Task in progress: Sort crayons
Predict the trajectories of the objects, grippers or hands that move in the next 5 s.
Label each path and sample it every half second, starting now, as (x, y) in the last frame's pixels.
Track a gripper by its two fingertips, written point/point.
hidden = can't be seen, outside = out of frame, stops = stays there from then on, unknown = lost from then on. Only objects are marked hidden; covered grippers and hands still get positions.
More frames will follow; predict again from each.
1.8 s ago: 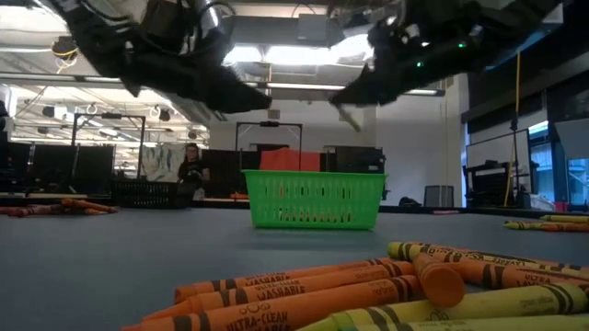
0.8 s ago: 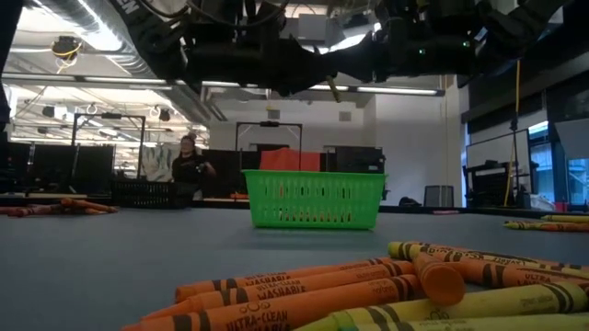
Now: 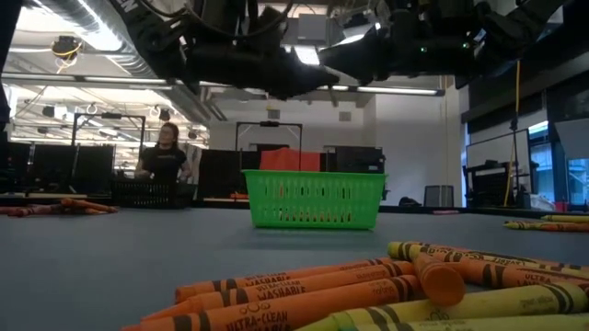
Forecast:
yellow crayon: (329, 79) (249, 125) (173, 160) hidden hidden hidden hidden hidden hidden hidden hidden
robot's left gripper: (334, 83)/(334, 83) (235, 129)/(235, 129) (169, 162)/(170, 163) (163, 165)/(167, 169) (255, 114)/(258, 112) (293, 102)/(296, 101) stops
robot's right gripper: (321, 53)/(319, 58) (355, 83)/(356, 88) (355, 88)/(358, 92) (355, 88)/(358, 92) (360, 100)/(367, 101) (374, 119)/(383, 117) (406, 158)/(415, 153) (434, 190)/(436, 184) (439, 204)/(437, 199) (438, 212)/(436, 209) (439, 215)/(437, 213)

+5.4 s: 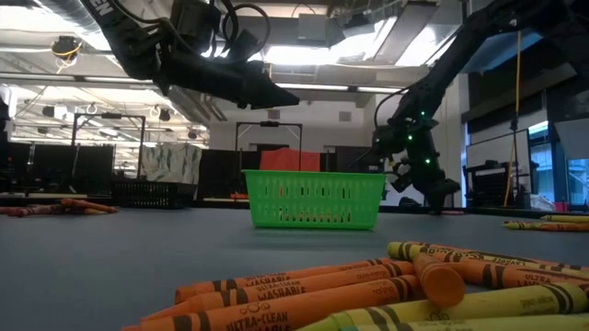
pink crayon: (447, 212) (450, 213) (472, 215) (486, 217) (488, 217) (485, 217) (483, 217) (475, 209) (448, 184) (399, 147) (355, 132)
robot's left gripper: (294, 101)/(297, 101) (294, 101)/(297, 101) (293, 103)/(297, 102) (294, 102)/(297, 102) (294, 102)/(297, 101) (294, 102)/(297, 101) (294, 102)/(297, 101) (294, 102)/(297, 101) (291, 95)/(294, 95) (285, 93)/(288, 92) (285, 94)/(288, 93)
robot's right gripper: (438, 213)/(437, 212) (423, 183)/(423, 183) (443, 176)/(442, 175) (520, 193)/(508, 191) (492, 210)/(478, 203) (482, 215)/(476, 212) (478, 223)/(476, 222) (471, 210)/(471, 210) (441, 182)/(441, 182) (385, 146)/(384, 146) (340, 104)/(339, 104)

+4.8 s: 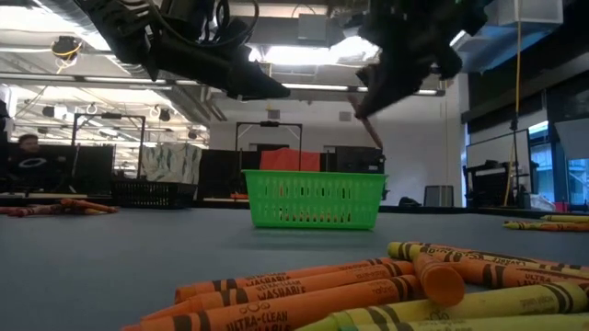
pink crayon: (365, 123) (341, 146) (326, 159) hidden hidden hidden hidden hidden hidden hidden hidden
robot's right gripper: (359, 114)/(358, 114) (327, 136)/(326, 136) (325, 166)/(324, 166) (368, 130)/(353, 137) (456, 118)/(445, 125) (516, 174)/(517, 173) (561, 204)/(573, 201) (559, 223)/(571, 218) (544, 214)/(551, 212) (560, 207)/(577, 204) outside

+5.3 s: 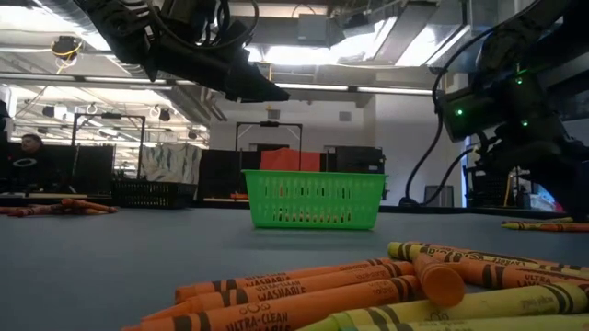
yellow crayon: (567, 221) (536, 221) (545, 221) (548, 221) (511, 201) (414, 147) (340, 102) (327, 85) (316, 73) (310, 75) (273, 94)
robot's left gripper: (285, 97)/(287, 96) (285, 98)/(287, 96) (285, 98)/(287, 96) (285, 97)/(287, 96) (286, 96)/(288, 95) (296, 90)/(299, 86) (312, 99)/(315, 94) (317, 88)/(319, 83) (320, 81)/(320, 75) (320, 79)/(320, 79) (282, 110)/(282, 110)
robot's right gripper: (587, 220)/outside (586, 219)/(587, 219) (554, 214)/(555, 213) (557, 231)/(561, 227) (521, 205)/(522, 204) (394, 145)/(395, 144) (334, 91)/(334, 91) (319, 78)/(319, 78) (313, 64)/(313, 65) (311, 65)/(310, 66) (348, 68)/(343, 76)

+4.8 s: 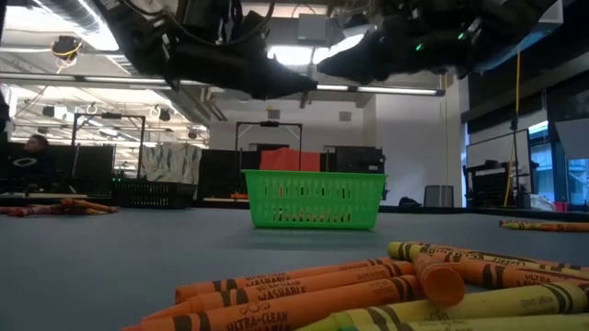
yellow crayon: (307, 78) (222, 118) (173, 160) hidden hidden hidden hidden hidden hidden hidden hidden
robot's left gripper: (311, 88)/(311, 88) (216, 124)/(216, 125) (172, 161)/(172, 162) (159, 171)/(161, 175) (223, 132)/(226, 133) (248, 109)/(247, 106) (249, 96)/(247, 92) stops
robot's right gripper: (321, 60)/(319, 65) (371, 100)/(364, 109) (367, 103)/(361, 112) (367, 110)/(360, 118) (376, 122)/(372, 129) (466, 153)/(463, 156) (506, 189)/(498, 184) (512, 218)/(507, 215) (506, 220)/(501, 217) (496, 205)/(491, 202) (509, 222)/(501, 221)

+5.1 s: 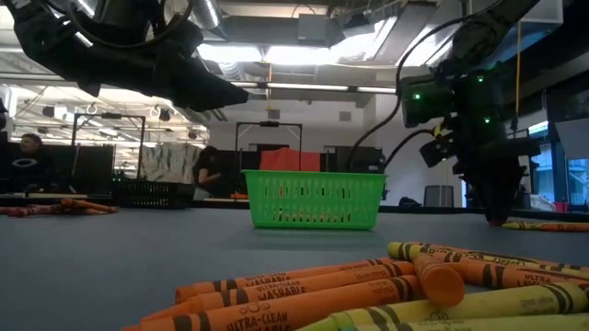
red crayon: (522, 223) (520, 223) (498, 209) (438, 171) (390, 148) hidden hidden hidden hidden hidden hidden
robot's right gripper: (500, 222)/(493, 221) (501, 228)/(496, 226) (480, 214)/(479, 213) (409, 163)/(408, 163) (346, 114)/(346, 115) (310, 134)/(310, 135) (321, 147)/(318, 151) (406, 124)/(396, 131) (478, 170)/(469, 170) (521, 204)/(514, 202) (515, 211)/(509, 210)

